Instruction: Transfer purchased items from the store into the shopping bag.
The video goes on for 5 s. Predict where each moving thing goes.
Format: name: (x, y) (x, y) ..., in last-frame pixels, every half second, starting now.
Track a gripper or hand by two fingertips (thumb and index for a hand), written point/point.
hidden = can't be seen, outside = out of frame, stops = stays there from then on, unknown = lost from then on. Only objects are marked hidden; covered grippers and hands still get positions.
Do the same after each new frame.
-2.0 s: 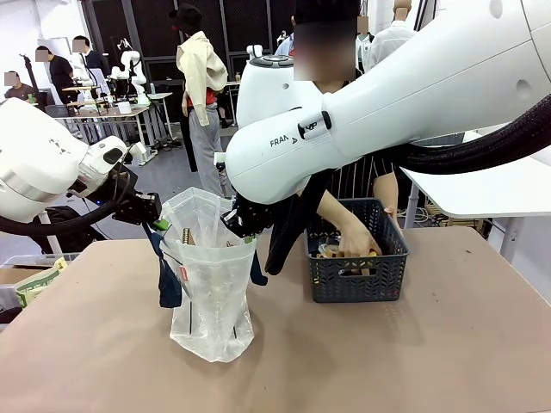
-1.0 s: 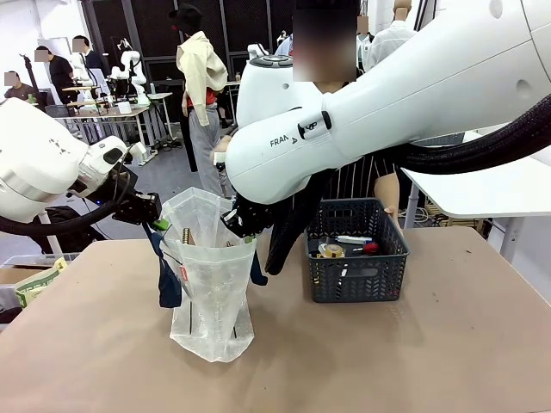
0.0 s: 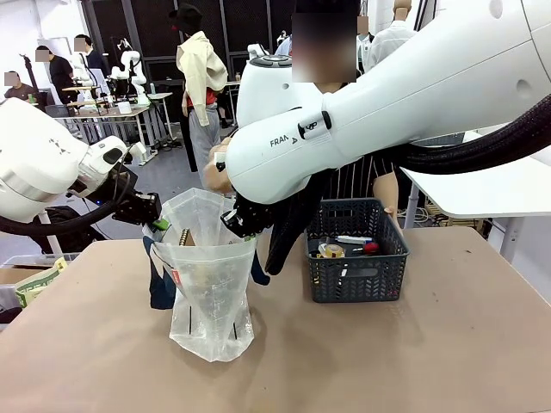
roll of clear tape: (332, 251) (332, 251) (335, 246) (365, 230) (366, 223) (359, 222) hidden hidden hidden hidden hidden
small red and black item: (369, 248) (369, 248) (369, 248) (369, 248) (366, 247) (357, 241) hidden hidden hidden hidden hidden
hand on the left: (229, 189)/(217, 191) (346, 244)/(337, 253) (350, 244)/(342, 253) (375, 235)/(366, 247) (373, 233)/(368, 247) (367, 228)/(366, 245) (281, 209)/(272, 220) (226, 219)/(203, 232) outside (364, 232)/(355, 241) (366, 239)/(358, 248)

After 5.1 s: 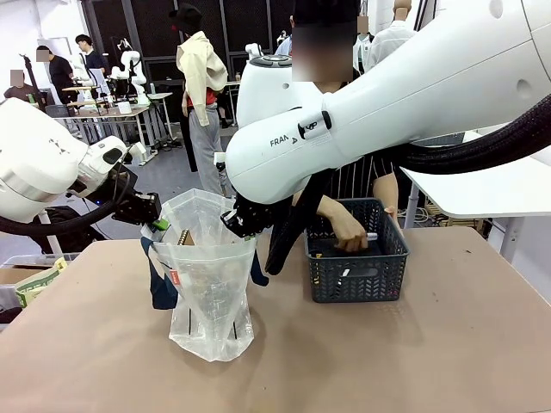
white marker with blue tip: (360, 237) (350, 251) (350, 257) hidden hidden (346, 202) hidden (215, 325) (216, 333) (216, 339) (216, 339)
pink pen: (382, 289) (382, 289) (382, 289) (376, 287) (357, 259) (297, 211) (229, 194) hidden hidden hidden hidden
slim black and yellow utility knife: (317, 268) (317, 268) (317, 268) (317, 268) (317, 268) (317, 268) (317, 268) (317, 268) (317, 268) (293, 247) (253, 213)
hand on the left: (366, 240)/(359, 250) (356, 252)/(346, 262) (354, 257)/(340, 274) (374, 260)/(365, 277) (362, 243)/(352, 256) (301, 204)/(292, 212) (234, 189)/(226, 196) outside (340, 251)/(330, 261) (310, 234)/(298, 243) (259, 206)/(245, 213)

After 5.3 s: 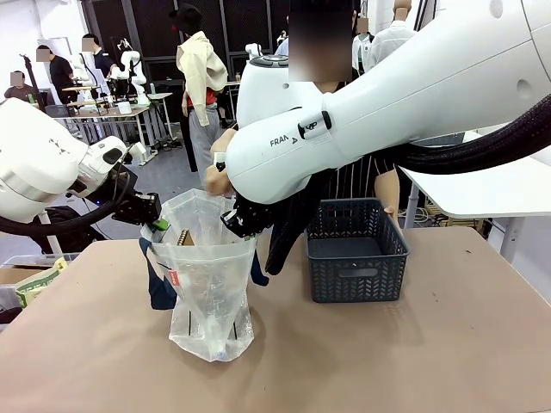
translucent shopping bag with navy handles: (207, 276) (206, 276) (206, 276) (206, 277) (207, 278) (208, 280) (208, 280) (208, 280) (205, 284) (204, 288) (203, 289)
dark gray plastic basket: (356, 251) (356, 251) (356, 251) (353, 227) (370, 204) (415, 184) (443, 165) (468, 159) (482, 159) stops
hand on the left: (229, 189)/(214, 194) outside (306, 230)/(303, 241) (304, 210)/(304, 223) (324, 190)/(326, 204) (379, 169)/(384, 182) (407, 165)/(421, 176) outside (448, 151)/(465, 143) (440, 150)/(455, 143) outside
hand on the right: (386, 210)/(401, 236) (386, 210)/(401, 236) (386, 210)/(399, 232) (373, 183)/(386, 198) (366, 167)/(379, 178) outside outside outside outside (469, 173)/(484, 179) (465, 176)/(479, 182)
robot's left gripper: (166, 228)/(165, 229) (166, 228)/(165, 229) (170, 227)/(164, 229) (192, 218)/(178, 226) (198, 206)/(186, 224) (207, 211)/(193, 228) (210, 208)/(195, 226) (209, 205)/(195, 224) (217, 199)/(202, 219) (223, 196)/(208, 217) (225, 201)/(208, 222)
robot's right gripper: (251, 243)/(250, 244) (251, 243)/(250, 244) (251, 243)/(250, 244) (251, 243)/(250, 244) (251, 243)/(250, 244) (251, 243)/(250, 244) (251, 243)/(250, 244) (250, 243)/(249, 244) (234, 245)/(233, 245) (216, 247)/(215, 248) (209, 249)/(208, 250)

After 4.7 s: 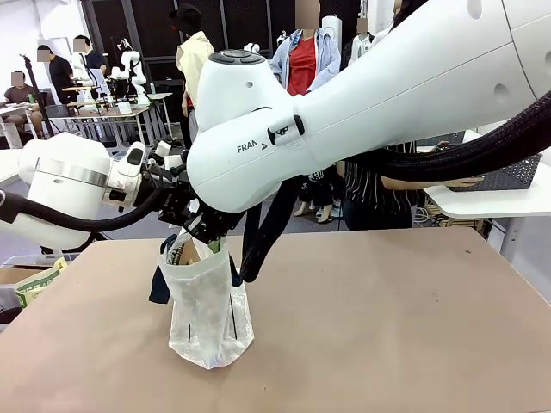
translucent shopping bag with navy handles: (204, 288) (203, 289) (203, 289) (201, 288) (195, 283) (194, 281) (193, 282) (192, 282) (192, 282) (193, 285) (194, 288)
hand on the left: (435, 150)/(448, 144) outside outside outside (424, 151)/(437, 148) outside outside outside (436, 142)/(451, 139) outside outside
hand on the right: (469, 173)/(484, 179) (464, 176)/(478, 182) (463, 176)/(476, 181) (462, 176)/(475, 181) stops
robot's left gripper: (224, 198)/(209, 220) (224, 203)/(206, 224) (223, 197)/(204, 217) (217, 203)/(195, 222) (212, 190)/(189, 207) (196, 188)/(171, 204) (168, 198)/(140, 217) (165, 194)/(137, 212) (162, 207)/(133, 224) (178, 208)/(150, 226) (188, 200)/(165, 221)

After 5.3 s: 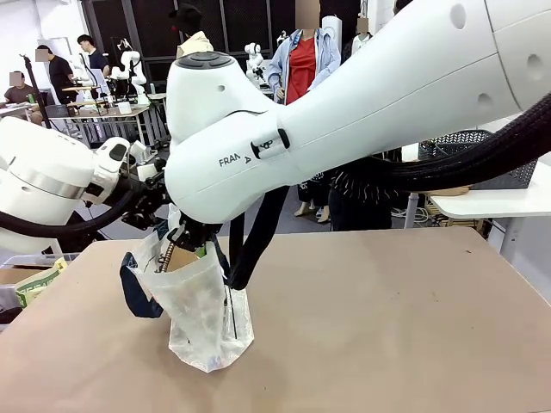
translucent shopping bag with navy handles: (195, 290) (192, 294) (189, 299) stops
white marker with blue tip: (208, 348) (203, 351) (195, 354) (188, 357) (188, 357) (188, 356) stops
robot's left gripper: (196, 207)/(172, 226) (201, 208)/(176, 226) (204, 209)/(180, 227) (211, 215)/(187, 231) (210, 218)/(187, 232) (206, 207)/(186, 224) (201, 205)/(185, 223) (193, 194)/(183, 215) (194, 197)/(186, 219) (199, 205)/(187, 224) (200, 207)/(184, 225)
robot's right gripper: (200, 253)/(199, 253) (186, 257)/(185, 258) (183, 259)/(182, 260) (182, 260)/(181, 261) (183, 260)/(182, 261) (183, 257)/(182, 258) (188, 249)/(187, 250) (188, 250)/(187, 251) stops

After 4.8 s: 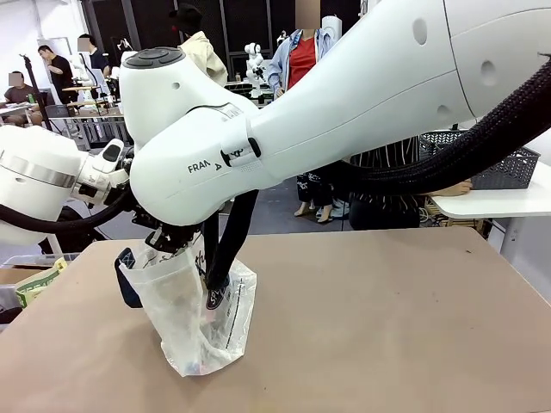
robot's left gripper: (200, 207)/(185, 225) (201, 206)/(183, 222) (197, 207)/(175, 221) (193, 208)/(169, 220) (189, 209)/(163, 220) (182, 211)/(154, 221) (170, 214)/(140, 225) (166, 215)/(136, 225) (175, 217)/(145, 228) (186, 216)/(158, 228) (189, 218)/(162, 229)

